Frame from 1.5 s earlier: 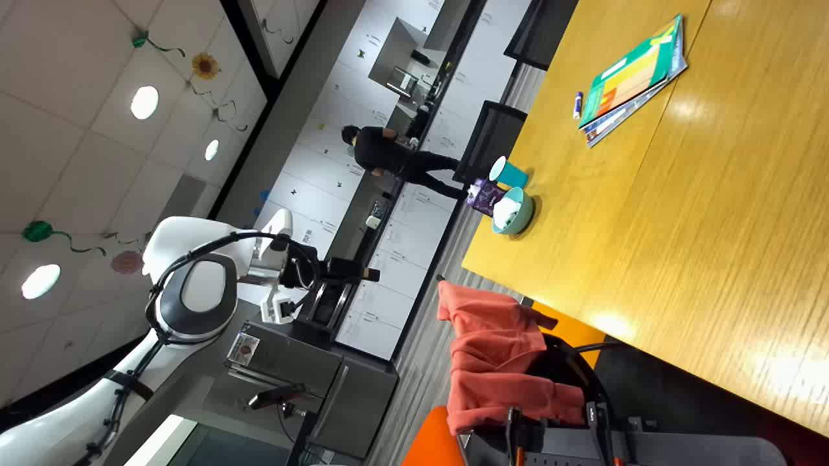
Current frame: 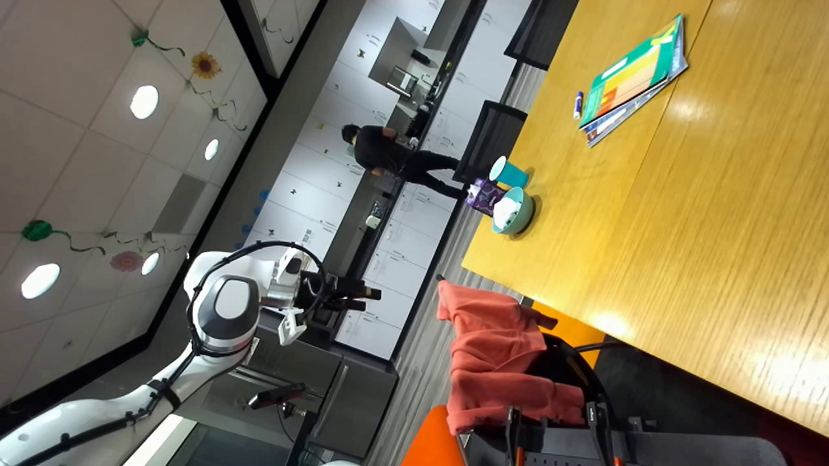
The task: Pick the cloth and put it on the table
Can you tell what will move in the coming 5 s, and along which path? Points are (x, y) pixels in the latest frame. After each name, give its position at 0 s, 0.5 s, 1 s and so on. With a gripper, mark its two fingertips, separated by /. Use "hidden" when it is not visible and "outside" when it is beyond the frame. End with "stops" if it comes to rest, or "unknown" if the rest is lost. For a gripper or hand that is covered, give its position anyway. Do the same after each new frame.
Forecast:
coral red sweatshirt: (499, 360) (499, 360) (499, 360) (499, 360) (499, 360) (499, 360) (499, 360) (499, 360) (496, 358) (489, 351) (478, 341)
gripper: (380, 294)/(365, 305) (399, 299)/(383, 312) (399, 299)/(383, 312) (421, 303)/(404, 314) (443, 305)/(426, 316) (454, 309)/(438, 319) (459, 311)/(447, 318) (455, 314)/(453, 315) (449, 314)/(448, 315) (415, 291)/(414, 291) (400, 269)/(400, 270)

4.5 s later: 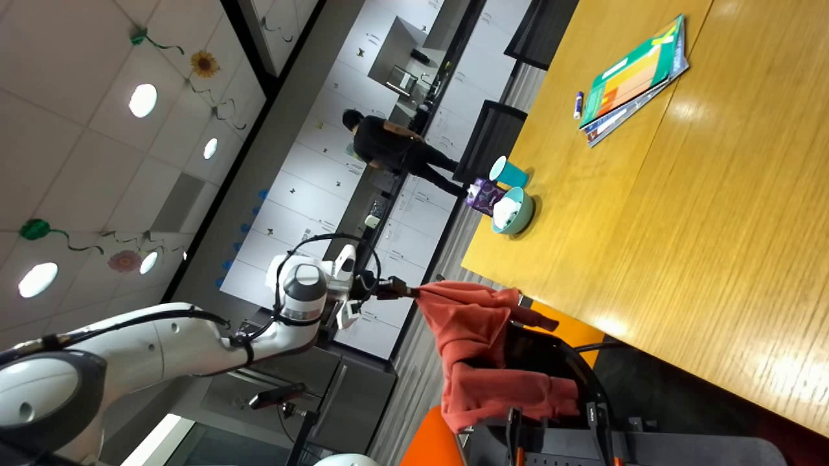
coral red sweatshirt: (490, 352) (479, 341) (479, 331) (492, 293) (535, 235) (560, 219) (569, 220) (595, 199) (629, 173) (653, 143) (680, 138)
gripper: (417, 293)/(416, 294) (400, 269)/(400, 270) (407, 263)/(406, 263) (439, 209)/(439, 209) (463, 161)/(462, 160) (476, 142)/(476, 141) (484, 143)/(484, 142) (529, 103)/(528, 101) (565, 53)/(565, 50) (586, 15)/(586, 13) (580, 31)/(581, 28)

